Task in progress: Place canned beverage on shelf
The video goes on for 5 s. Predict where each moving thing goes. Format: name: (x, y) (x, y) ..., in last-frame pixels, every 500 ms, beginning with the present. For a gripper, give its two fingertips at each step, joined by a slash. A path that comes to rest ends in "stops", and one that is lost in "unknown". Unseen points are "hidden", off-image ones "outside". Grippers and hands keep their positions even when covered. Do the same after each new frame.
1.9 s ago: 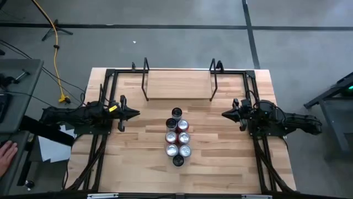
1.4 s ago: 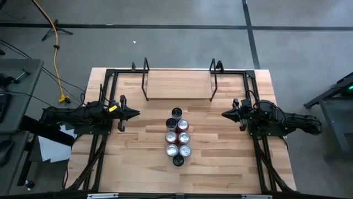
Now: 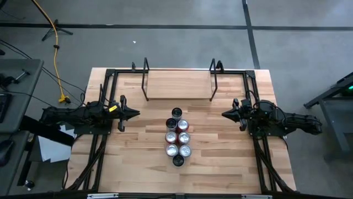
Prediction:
robot's left gripper: (140, 113)/(140, 113) (140, 113)/(140, 113) (140, 113)/(140, 113) (140, 113)/(140, 113) (138, 112)/(138, 112) (138, 107)/(138, 109) (139, 103)/(139, 110) (140, 101)/(141, 106) (156, 109)/(164, 115) (162, 118)/(172, 125) (167, 117)/(177, 125)

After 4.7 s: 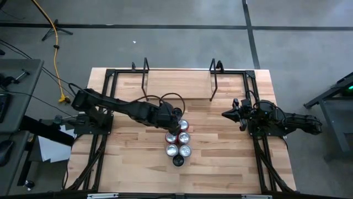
tall silver can with black top: hidden hidden hidden hidden hidden (158, 81) (156, 84) (155, 88) (151, 88) (153, 87) (153, 86)
robot's left gripper: (166, 117)/(176, 124) (168, 121)/(177, 128) (168, 120)/(175, 127) (163, 120)/(168, 125) (152, 103)/(156, 109) (151, 63)/(155, 69) (155, 66)/(159, 71) (153, 81)/(154, 87) (150, 83)/(150, 90) (152, 81)/(152, 88) (152, 78)/(153, 86)

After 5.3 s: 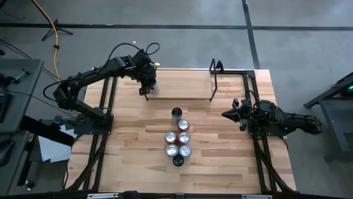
robot's left gripper: (152, 78)/(153, 86) (152, 78)/(153, 86) (152, 77)/(153, 87) (151, 73)/(153, 85) (154, 61)/(159, 75) (152, 77)/(158, 87) (151, 80)/(155, 94) (152, 88)/(152, 88) (155, 89)/(155, 89) (154, 83)/(154, 83) (150, 77)/(150, 77)

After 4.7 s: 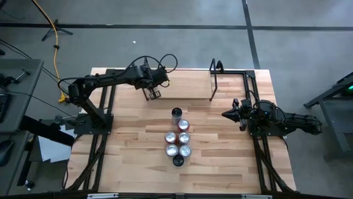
robot's left gripper: (152, 81)/(152, 81) (149, 74)/(149, 74) (149, 71)/(149, 71) (147, 70)/(147, 70) (153, 79)/(153, 80) (168, 82)/(169, 93) (172, 90)/(171, 103) (175, 103)/(174, 116) (177, 106)/(177, 118) (179, 108)/(180, 119) (178, 106)/(179, 112)

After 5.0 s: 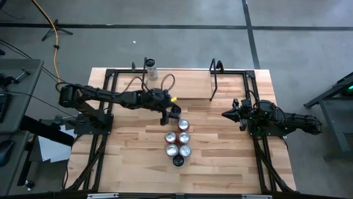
tall silver can with black top: (176, 114) (169, 92) (167, 93) (165, 95) (165, 93) (165, 92) (164, 93) (163, 92) (163, 91) (166, 91) (174, 91)
robot's left gripper: (178, 106)/(179, 112) (163, 82)/(163, 88) (158, 84)/(158, 90) (158, 84)/(158, 90) (158, 83)/(158, 89) (157, 81)/(158, 87) (158, 83)/(159, 89) (157, 81)/(159, 87) (157, 81)/(159, 87) (157, 81)/(159, 88) (141, 78)/(143, 86)
robot's right gripper: (222, 114)/(222, 114) (222, 114)/(222, 114) (222, 114)/(222, 114) (227, 96)/(227, 96) (233, 85)/(233, 85) (211, 87)/(211, 86) (186, 92)/(190, 84) (166, 99)/(170, 87) (158, 101)/(161, 89) (159, 98)/(162, 89) (172, 99)/(174, 90)

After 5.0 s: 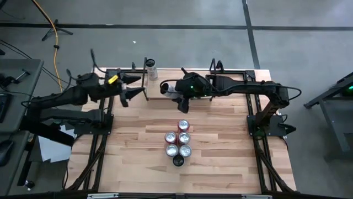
tall silver can with black top: (174, 91) (172, 86) (170, 81) (170, 79) (170, 80) (170, 84) (170, 86) (171, 87) (172, 89) (173, 85) (172, 74)
robot's left gripper: (141, 78)/(143, 86) (131, 74)/(133, 82) (131, 74)/(133, 82) (131, 74)/(133, 82) (131, 74)/(133, 82) (131, 74)/(133, 82) (131, 74)/(133, 82) (132, 75)/(134, 83) (132, 75)/(133, 83) (143, 79)/(146, 86) (158, 73)/(159, 82)
robot's right gripper: (172, 99)/(174, 90) (167, 88)/(172, 83) (164, 83)/(170, 79) (166, 84)/(173, 80) (166, 85)/(173, 81) (168, 88)/(176, 84) (168, 89)/(176, 84) (165, 95)/(172, 90) (170, 97)/(175, 92) (172, 89)/(176, 82) (172, 80)/(176, 72)

